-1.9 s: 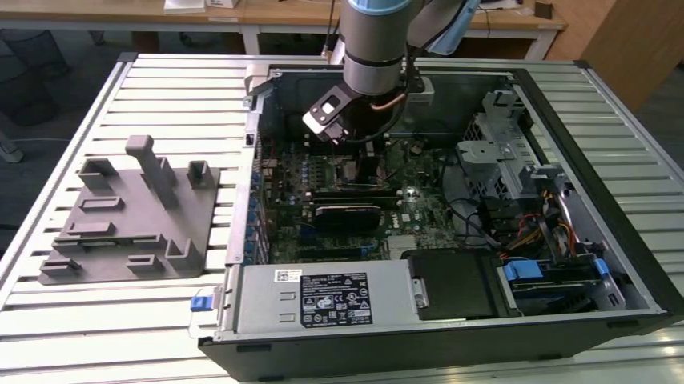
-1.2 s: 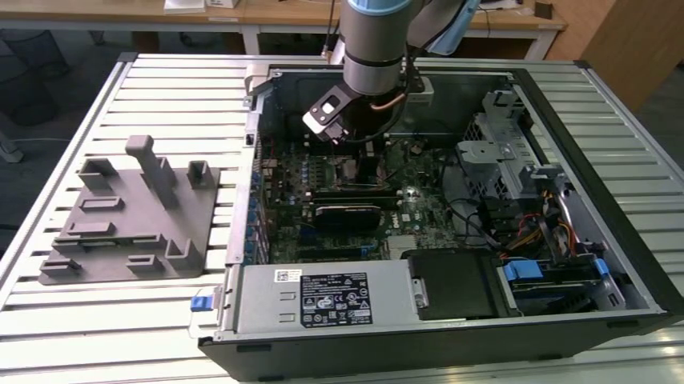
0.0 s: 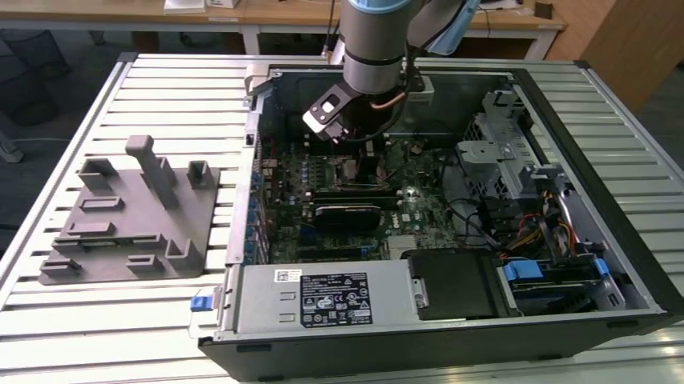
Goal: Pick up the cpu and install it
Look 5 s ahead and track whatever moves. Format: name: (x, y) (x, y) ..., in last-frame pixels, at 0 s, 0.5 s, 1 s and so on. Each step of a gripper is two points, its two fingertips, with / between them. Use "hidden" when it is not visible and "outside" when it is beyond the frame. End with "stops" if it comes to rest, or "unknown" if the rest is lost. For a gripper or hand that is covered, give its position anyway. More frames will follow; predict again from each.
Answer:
gripper: (361, 187)/(358, 165) (361, 186)/(358, 168) (361, 187)/(358, 169) (361, 187)/(358, 169) (361, 188)/(359, 169) (362, 188)/(359, 167) (362, 186)/(359, 165) (361, 181)/(360, 167) (361, 175)/(360, 169) (361, 170)/(361, 170) (361, 168)/(361, 168)

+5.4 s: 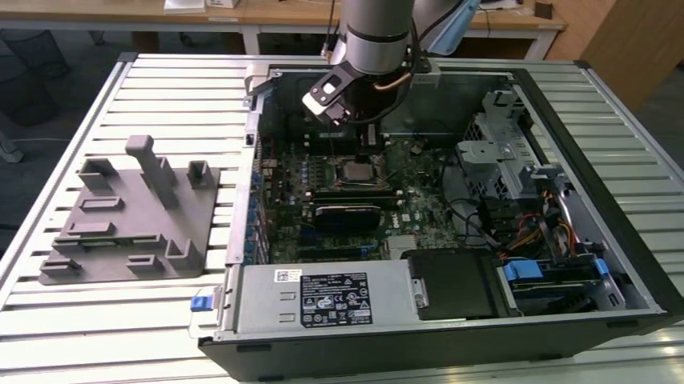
gripper: (361, 167)/(361, 167) (361, 165)/(361, 165) (362, 163)/(362, 163) (362, 161)/(362, 161) (362, 160)/(362, 159) (362, 159)/(362, 158) (363, 157)/(363, 157) (363, 160)/(363, 160) (363, 156)/(363, 156) (363, 154)/(363, 154) (365, 151)/(365, 151)

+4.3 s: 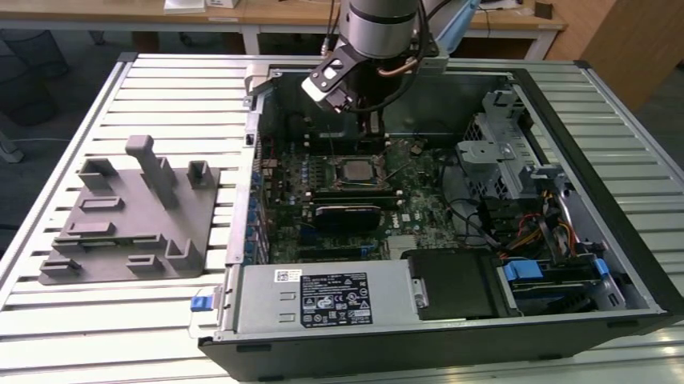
gripper: (363, 154)/(363, 154) (365, 153)/(365, 153) (367, 150)/(367, 150) (376, 150)/(376, 150) (384, 150)/(384, 150) (385, 151)/(385, 151) (385, 152)/(385, 152) (388, 152)/(388, 152) (390, 152)/(390, 152) stops

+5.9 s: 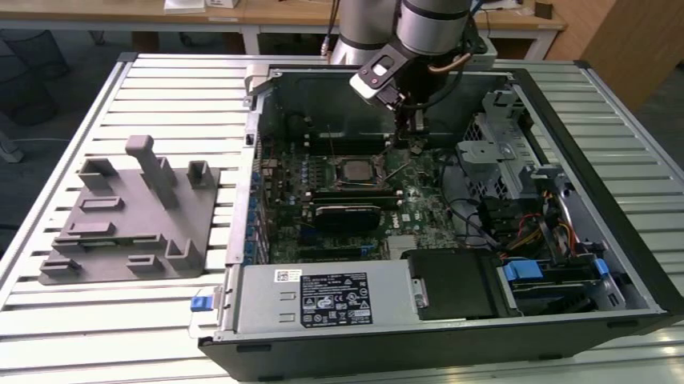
gripper: (398, 152)/(398, 152) (402, 152)/(402, 152) (404, 152)/(404, 152) (406, 152)/(406, 151) (409, 151)/(409, 151) (411, 151)/(411, 151) (414, 150)/(414, 150) (415, 151)/(415, 150) stops

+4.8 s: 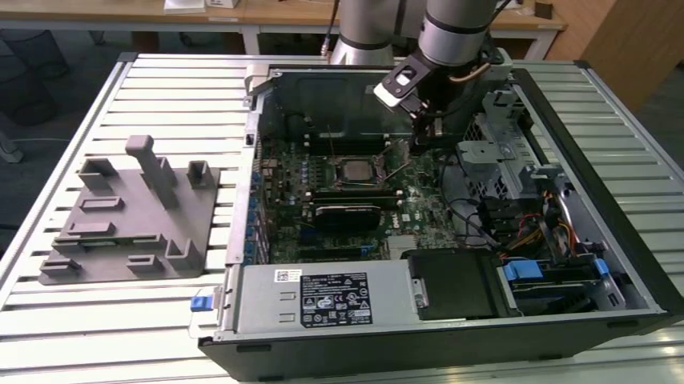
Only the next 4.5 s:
gripper: (415, 156)/(415, 155) (412, 156)/(412, 156) (411, 156)/(411, 156) (410, 156)/(410, 156) (410, 157)/(409, 156) (408, 157)/(408, 156) (407, 157)/(406, 157) (405, 157)/(405, 157) (404, 157)/(404, 157) (400, 157)/(400, 157)

